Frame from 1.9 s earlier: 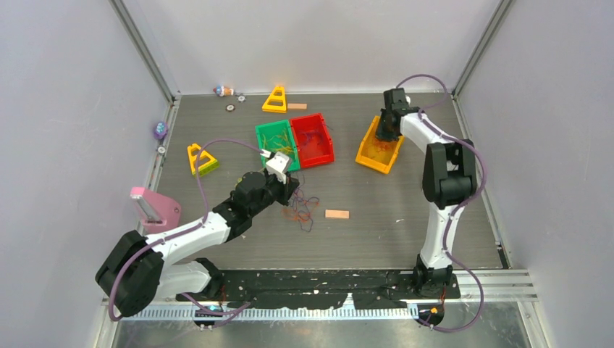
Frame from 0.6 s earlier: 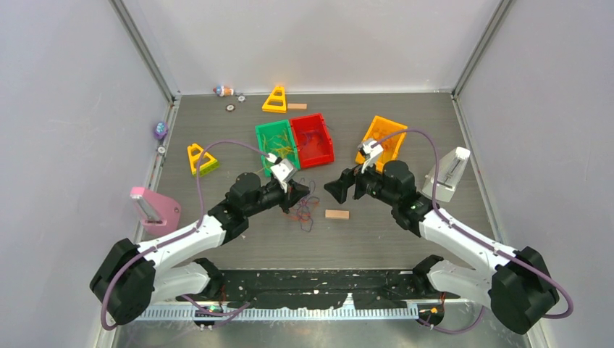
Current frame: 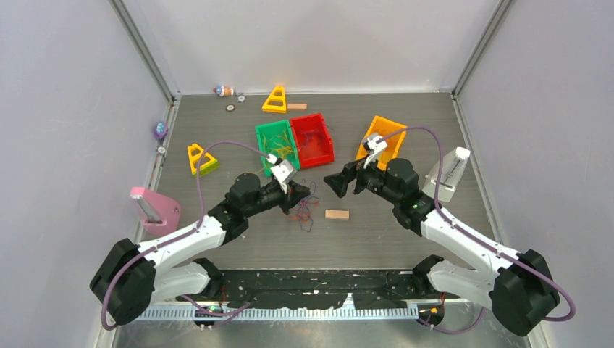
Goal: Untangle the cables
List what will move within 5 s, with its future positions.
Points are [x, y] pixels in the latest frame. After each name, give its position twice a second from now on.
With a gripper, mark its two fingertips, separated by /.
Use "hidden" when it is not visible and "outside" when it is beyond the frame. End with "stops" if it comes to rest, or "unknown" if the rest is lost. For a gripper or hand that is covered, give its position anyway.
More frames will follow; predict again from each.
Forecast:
orange cable: [301, 211] [301, 212] [300, 212] [300, 213] [299, 213] [298, 212] [296, 212] [295, 212] [299, 209] [306, 203] [310, 200]
purple cable: [304, 202] [304, 202] [304, 202] [304, 202] [303, 203] [301, 204] [298, 204] [296, 205] [291, 201] [283, 195] [278, 193]
purple cable: [305, 210] [305, 210] [305, 210] [305, 211] [305, 211] [303, 211] [303, 212] [302, 212] [309, 208] [320, 200] [325, 196]
robot's left gripper: [309, 191]/[310, 191] [310, 191]/[310, 192] [308, 191]/[308, 192] [308, 191]/[308, 192] [302, 190]/[302, 191] [300, 189]/[301, 189] [291, 184]/[291, 185] [289, 184]/[290, 184] [289, 184]/[290, 184] [280, 180]/[281, 181] [252, 175]/[252, 175]
robot's right gripper: [325, 178]/[344, 166] [307, 201]/[321, 181] [307, 205]/[320, 185] [305, 212]/[317, 194] [310, 206]/[320, 193] [320, 202]/[330, 197] [313, 204]/[325, 199] [310, 204]/[321, 198] [308, 202]/[317, 198] [338, 194]/[339, 193] [356, 191]/[361, 190]

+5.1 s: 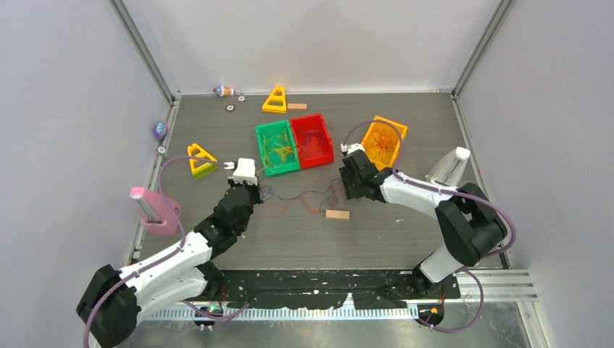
orange cable: [309, 201] [302, 205] [303, 204] [304, 204] [307, 199] [299, 201] [298, 204] [293, 206] [293, 206] [292, 206] [292, 198]
purple cable: [277, 194] [275, 196] [275, 196] [275, 196] [277, 195] [278, 195] [278, 196] [268, 202] [266, 203] [266, 203] [280, 187]
purple cable: [323, 196] [316, 200] [319, 198] [318, 198] [326, 192] [317, 193] [315, 194] [312, 197] stops
robot's left gripper: [255, 176]/[255, 176] [260, 178]/[261, 178] [261, 179]/[262, 179] [261, 178]/[262, 179] [258, 177]/[259, 177] [238, 177]/[239, 177] [254, 178]/[259, 179] [256, 174]/[277, 178] [259, 189]/[282, 191] [272, 197]/[284, 192] [263, 173]/[264, 173]
robot's right gripper: [348, 192]/[360, 189] [331, 195]/[344, 190] [337, 191]/[349, 188] [334, 188]/[341, 185] [372, 179]/[372, 179] [402, 157]/[402, 157] [333, 180]/[350, 175] [309, 194]/[319, 190] [311, 193]/[312, 193] [312, 194]/[313, 194] [365, 181]/[366, 181]

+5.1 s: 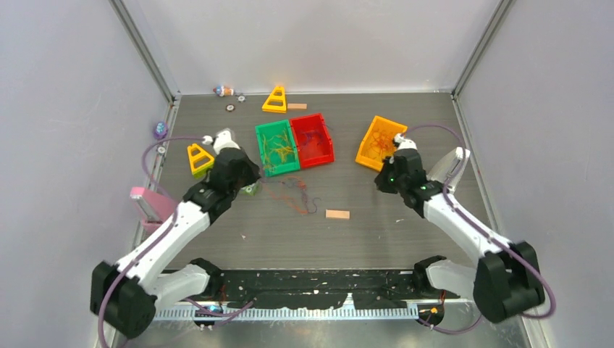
orange cable: [292, 197] [285, 193] [305, 195] [311, 200] [322, 202] [352, 196] [352, 200] [351, 204] [349, 208] [336, 213] [297, 219]
purple cable: [283, 184] [281, 183] [308, 183] [312, 177] [328, 166] [301, 171] [280, 175] [259, 180] [244, 181] [244, 176] [247, 171]
purple cable: [307, 200] [286, 190] [312, 196] [315, 191] [322, 201] [323, 189] [310, 189] [297, 191] [287, 192] stops
robot's left gripper: [256, 167]/[257, 167] [285, 151]/[286, 151] [318, 160]/[318, 160] [328, 160]/[329, 161] [330, 142]/[330, 143] [306, 137]/[306, 138] [261, 127]/[262, 127] [236, 135]/[237, 135] [173, 150]/[174, 150] [208, 137]/[209, 137] [217, 136]/[218, 136]
robot's right gripper: [375, 180]/[376, 180] [333, 189]/[350, 178] [313, 181]/[330, 161] [299, 180]/[312, 162] [319, 194]/[319, 194] [365, 185]/[366, 185] [403, 196]/[404, 196] [415, 190]/[415, 190] [446, 199]/[446, 200] [396, 179]/[422, 188] [321, 206]/[339, 189]

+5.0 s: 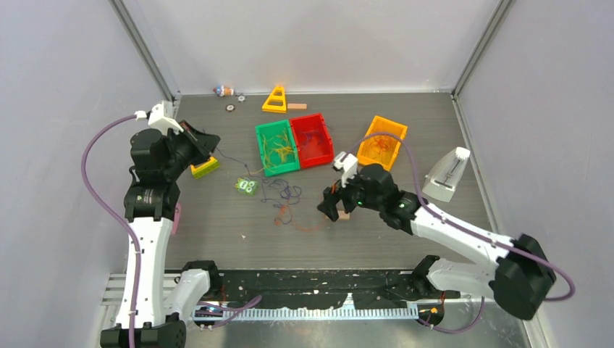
orange cable: [296, 219] [292, 224] [288, 227] [310, 210] [376, 187] [415, 194] [410, 172] [403, 136] [384, 169] [374, 206] [372, 209]
purple cable: [248, 171] [247, 171] [244, 172] [235, 169] [217, 168] [207, 185] [214, 195] [222, 193] [225, 195] stops
robot's left gripper: [217, 136]/[218, 136] [219, 139]/[220, 139] [216, 140]/[217, 139] [199, 142]/[200, 142] [167, 151]/[167, 151] [165, 154]/[166, 153] [178, 148]/[179, 147] [186, 148]/[187, 147] [219, 154]/[220, 154] [229, 168]/[230, 168] [222, 171]/[223, 171]
robot's right gripper: [318, 207]/[336, 189] [283, 226]/[295, 207] [287, 224]/[295, 215] [314, 222]/[315, 221] [398, 177]/[399, 177] [426, 192]/[427, 193] [407, 148]/[408, 148] [411, 83]/[412, 84] [371, 138]/[398, 142] [299, 188]/[323, 179] [277, 193]/[300, 183]

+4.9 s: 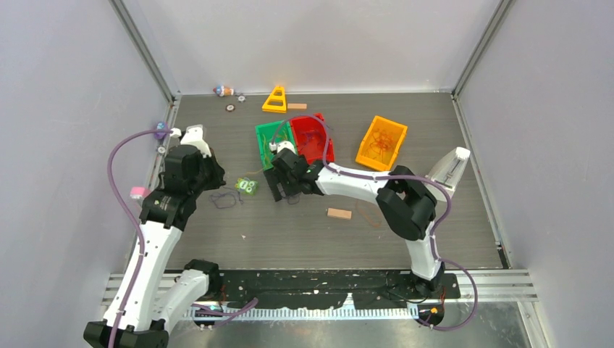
orange cable: [372, 210] [372, 209] [374, 205] [374, 205] [376, 203] [376, 203] [377, 202] [380, 199] [381, 199] [381, 199] [377, 204]
purple cable: [226, 198] [226, 198] [226, 198] [227, 200] [279, 213] [319, 233] [326, 245] [324, 251] [324, 253] [325, 247] [324, 184]
purple cable: [287, 192] [290, 193] [318, 164] [310, 151] [307, 145] stops
robot's left gripper: [222, 170]/[223, 170] [222, 170]/[223, 170] [222, 170]/[223, 170] [234, 172]/[235, 172] [281, 172]/[282, 172] [289, 209]/[290, 210] [308, 224]/[328, 237] [281, 227]/[308, 237] [277, 248]/[290, 251] [289, 254]/[289, 254] [307, 167]/[308, 167]
robot's right gripper: [277, 193]/[300, 182] [291, 191]/[294, 190] [317, 161]/[318, 161] [295, 133]/[314, 129] [314, 136]/[338, 131] [336, 167]/[359, 162] [346, 184]/[371, 178] [338, 234]/[359, 228] [326, 238]/[349, 228] [332, 231]/[333, 231] [330, 157]/[331, 156]

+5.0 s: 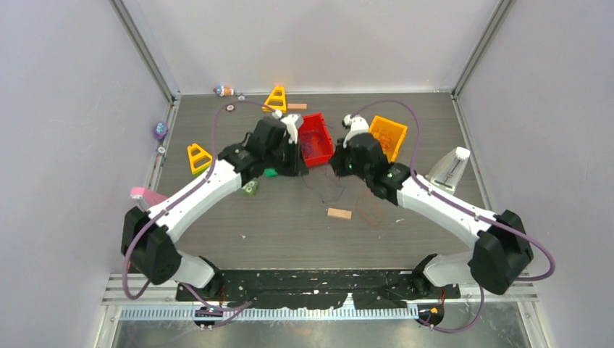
orange cable: [377, 204] [379, 202] [378, 202] [378, 202] [378, 202] [379, 202] [379, 202] [377, 202] [376, 204] [374, 199] [384, 141]
purple cable: [324, 186] [320, 135] [305, 114] [309, 140] [309, 144] [308, 148] stops
robot's left gripper: [307, 171]/[308, 171] [306, 126]/[306, 126] [294, 111]/[295, 111] [302, 121]/[302, 121] [308, 140]/[309, 140] [307, 151]/[308, 152] [301, 148]/[313, 149] [291, 133]/[316, 136] [285, 145]/[311, 151] [267, 153]/[295, 161] [267, 155]/[293, 163]
robot's right gripper: [330, 161]/[331, 161] [317, 108]/[318, 108] [301, 94]/[302, 94] [313, 128]/[313, 128] [315, 134]/[318, 135] [315, 121]/[330, 122] [346, 136]/[371, 139] [380, 177]/[406, 185] [376, 190]/[401, 199] [385, 187]/[386, 187] [393, 121]/[394, 122]

